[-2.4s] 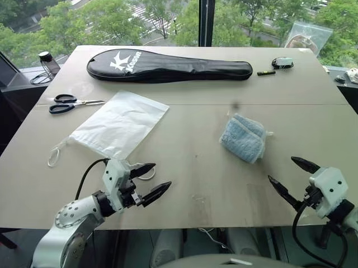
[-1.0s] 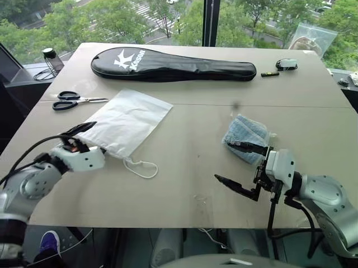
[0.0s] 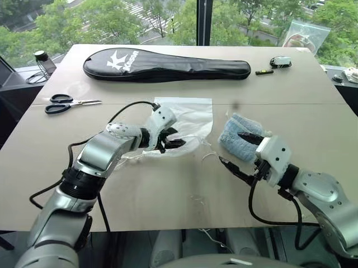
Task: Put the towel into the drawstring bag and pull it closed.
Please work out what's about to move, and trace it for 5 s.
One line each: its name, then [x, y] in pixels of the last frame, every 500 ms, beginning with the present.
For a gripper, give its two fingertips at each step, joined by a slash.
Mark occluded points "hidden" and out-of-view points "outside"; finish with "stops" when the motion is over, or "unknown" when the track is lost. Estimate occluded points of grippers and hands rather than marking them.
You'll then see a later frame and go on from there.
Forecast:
white drawstring bag: [179, 126] [175, 121] [180, 128] [188, 132] [192, 132] [197, 134] [201, 134] [206, 111] [231, 84] [244, 64] [233, 67]
folded blue towel: [243, 138] [243, 138] [243, 138] [245, 141] [227, 147] [223, 150] [224, 151] [216, 144] [218, 126] [224, 113] [221, 106]
left gripper: [178, 131]/[186, 142] [169, 135]/[174, 145] [190, 136]/[193, 139] [203, 134]/[205, 137] [211, 133]/[213, 135] [215, 136]/[216, 139] [217, 129]/[218, 132] [222, 126]/[223, 129] [225, 125]/[225, 127] [225, 112]/[226, 115] [228, 116]/[228, 119]
right gripper: [219, 156]/[238, 133] [222, 163]/[241, 139] [236, 147]/[248, 133] [244, 146]/[249, 140] [229, 153]/[234, 145] [222, 156]/[225, 149] [223, 155]/[225, 149] [215, 144]/[217, 139] [217, 125]/[219, 122] [224, 113]/[226, 110] [221, 109]/[225, 106]

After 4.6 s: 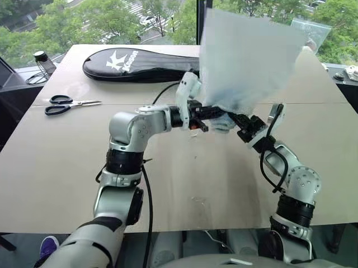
white drawstring bag: [246, 60] [229, 69] [228, 69] [219, 81] [209, 97] [200, 111] [204, 114] [204, 114] [203, 111] stops
folded blue towel: [225, 111] [220, 105] [216, 103] [211, 107] [205, 115] [199, 121] [203, 126] stops
left gripper: [225, 109]/[226, 112] [228, 117]/[228, 120] [231, 125]/[231, 127] [223, 116]/[223, 119] [213, 108]/[213, 110] [204, 100]/[204, 102] [210, 104]/[210, 106] stops
right gripper: [225, 111]/[228, 108] [221, 108]/[224, 106] [220, 108]/[225, 104] [216, 117]/[223, 110] [212, 129]/[221, 120] [214, 138]/[225, 127] [212, 133]/[225, 126] [219, 132]/[231, 126] [223, 131]/[232, 125] [228, 129]/[232, 125] [219, 133]/[228, 128]

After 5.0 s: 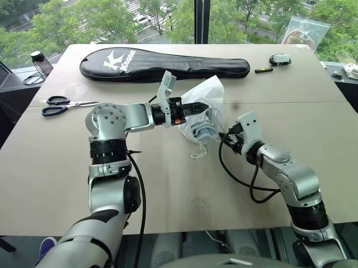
white drawstring bag: [203, 109] [200, 108] [200, 109] [196, 106] [195, 108] [199, 108] [202, 105] [209, 88] [204, 90] [205, 85] [218, 94]
folded blue towel: [204, 123] [202, 123] [202, 124] [199, 122] [198, 123] [201, 123] [203, 119] [202, 98] [195, 113] [190, 98] [204, 103]
left gripper: [209, 106]/[209, 108] [209, 105]/[209, 107] [209, 106]/[209, 109] [201, 108]/[202, 110] [171, 137]/[175, 145] [200, 153]/[206, 166] [198, 141]/[200, 143] [162, 88]/[163, 90] [130, 16]/[131, 18] [107, 40]/[109, 42] [79, 47]/[82, 49]
right gripper: [219, 133]/[228, 128] [221, 130]/[227, 125] [225, 124]/[228, 122] [229, 123]/[231, 121] [216, 122]/[219, 121] [218, 123]/[220, 121] [226, 110]/[228, 109] [249, 46]/[252, 44] [262, 32]/[265, 31] [313, 44]/[316, 42] outside

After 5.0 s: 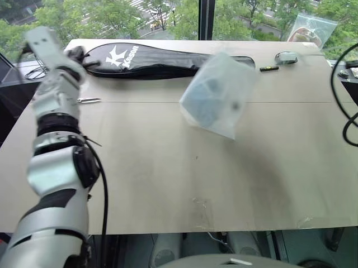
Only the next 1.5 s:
white drawstring bag: [218, 94] [229, 103] [229, 106] [229, 107]
left gripper: [79, 47]/[82, 49] [91, 65]/[94, 66] [145, 90]/[147, 92] [177, 107]/[178, 108]

